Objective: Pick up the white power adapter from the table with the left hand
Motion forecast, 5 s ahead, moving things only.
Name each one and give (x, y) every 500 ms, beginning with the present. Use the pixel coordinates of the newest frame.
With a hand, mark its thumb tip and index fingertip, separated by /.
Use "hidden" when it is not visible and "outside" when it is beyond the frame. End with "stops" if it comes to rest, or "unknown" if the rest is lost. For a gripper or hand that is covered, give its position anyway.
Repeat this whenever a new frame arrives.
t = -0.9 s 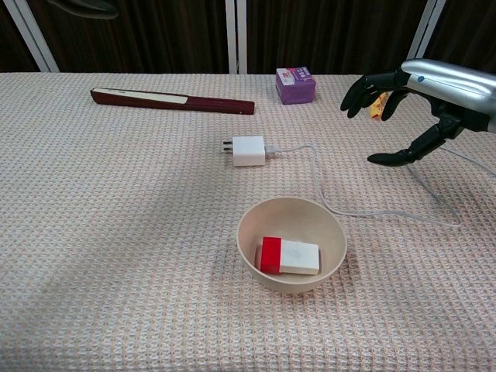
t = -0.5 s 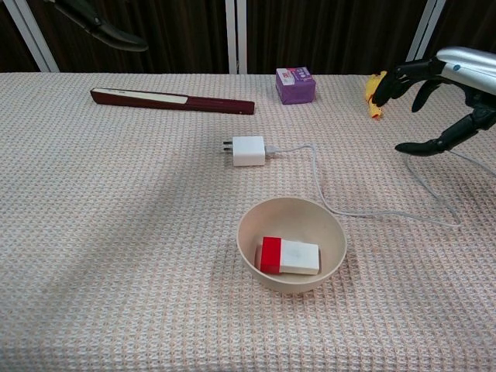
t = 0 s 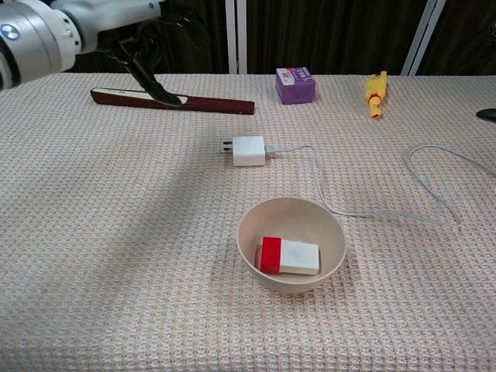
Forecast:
white power adapter: (248, 151) (248, 151) (248, 151) (249, 150) (244, 146) (206, 140) (219, 105) (239, 90) (248, 87) stops
white USB cable: (390, 183) (390, 183) (390, 183) (390, 183) (387, 182) (364, 176) (377, 167) (384, 164) (388, 164) stops
left robot hand: (181, 103)/(207, 43) (230, 150)/(255, 103) (237, 159)/(251, 125) (240, 163)/(252, 134) (236, 160)/(247, 132) (198, 154)/(211, 126) (211, 122)/(225, 87) (229, 108)/(243, 71) (238, 105)/(251, 67) stops
right robot hand: (477, 115)/(491, 40) (465, 122)/(446, 76) (470, 127)/(451, 83) (472, 132)/(453, 89) (473, 135)/(455, 92) (474, 139)/(455, 96) (400, 95)/(385, 62) (289, 89)/(291, 65) (272, 89)/(280, 77) (273, 94)/(279, 81) (272, 97)/(279, 84)

